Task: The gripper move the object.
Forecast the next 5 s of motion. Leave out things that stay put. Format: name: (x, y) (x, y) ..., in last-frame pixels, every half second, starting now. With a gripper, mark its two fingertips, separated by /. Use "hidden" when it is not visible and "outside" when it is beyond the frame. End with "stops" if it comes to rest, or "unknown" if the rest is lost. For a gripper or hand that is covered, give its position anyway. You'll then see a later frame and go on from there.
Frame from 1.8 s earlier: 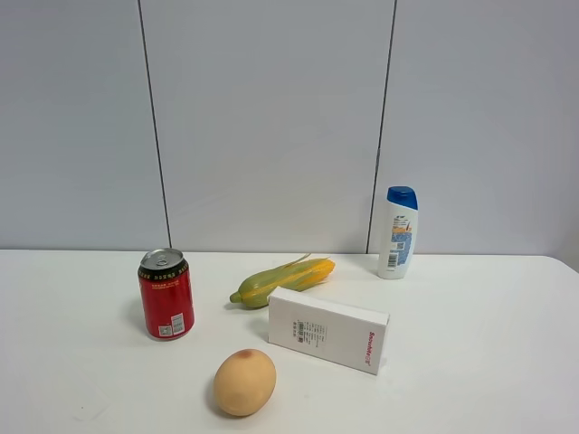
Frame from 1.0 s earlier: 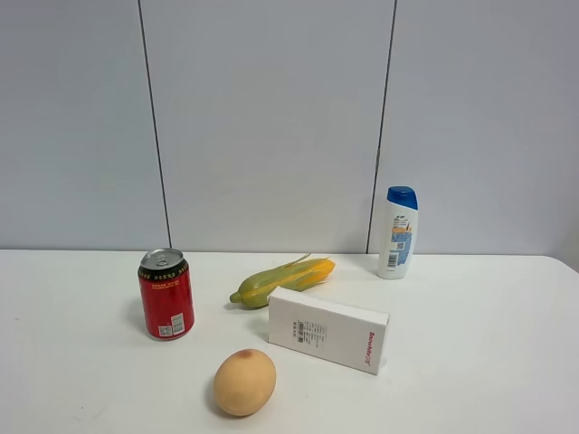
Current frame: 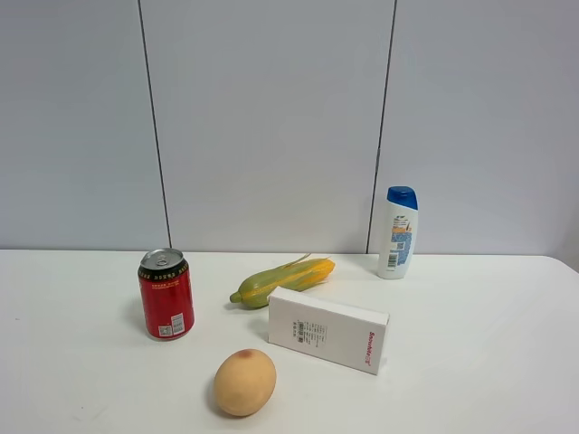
black robot gripper: outside outside outside outside (430, 33)/(495, 116) (385, 106)/(436, 184) (341, 166)/(379, 238) (305, 161)/(342, 228) (297, 190)/(352, 226) (294, 218)/(362, 224) (306, 235)/(371, 218)

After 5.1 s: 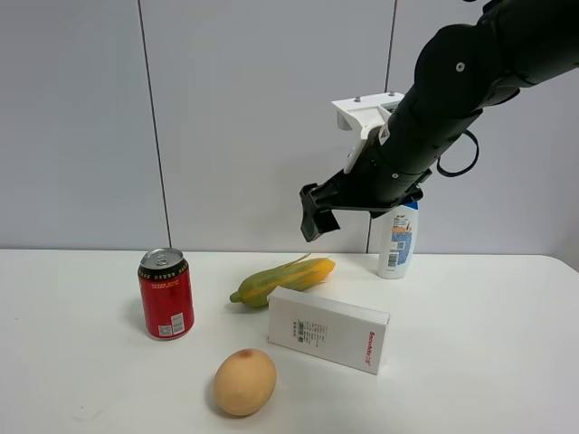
white cardboard box with red lettering: (328, 330) (328, 330) (328, 330) (328, 330) (328, 330) (328, 330) (331, 329) (354, 311) (429, 261) (521, 227) (575, 208)
black robot gripper: (308, 240)/(373, 216) (297, 265)/(365, 237) (303, 305)/(368, 269) (306, 334)/(367, 293) (298, 348)/(357, 307) (300, 356)/(351, 316) (314, 346)/(343, 322) (337, 316)/(357, 305) (404, 261)/(433, 252) (496, 228)/(528, 221) (573, 206)/(575, 201)

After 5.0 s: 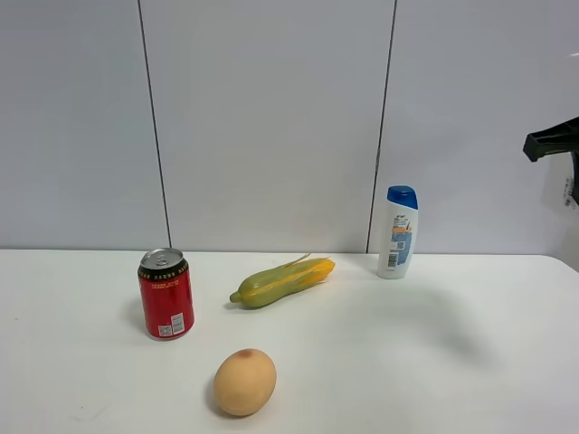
white cardboard box with red lettering: (577, 206) (540, 259) (515, 277) (498, 257) (489, 264) (472, 277) stops
black robot gripper: (577, 204)/(577, 200) (522, 254)/(546, 249) (499, 269)/(522, 265) (484, 249)/(505, 245) (476, 256)/(497, 252) (445, 265)/(492, 264) (447, 259)/(507, 257) (479, 169)/(554, 161) outside outside outside

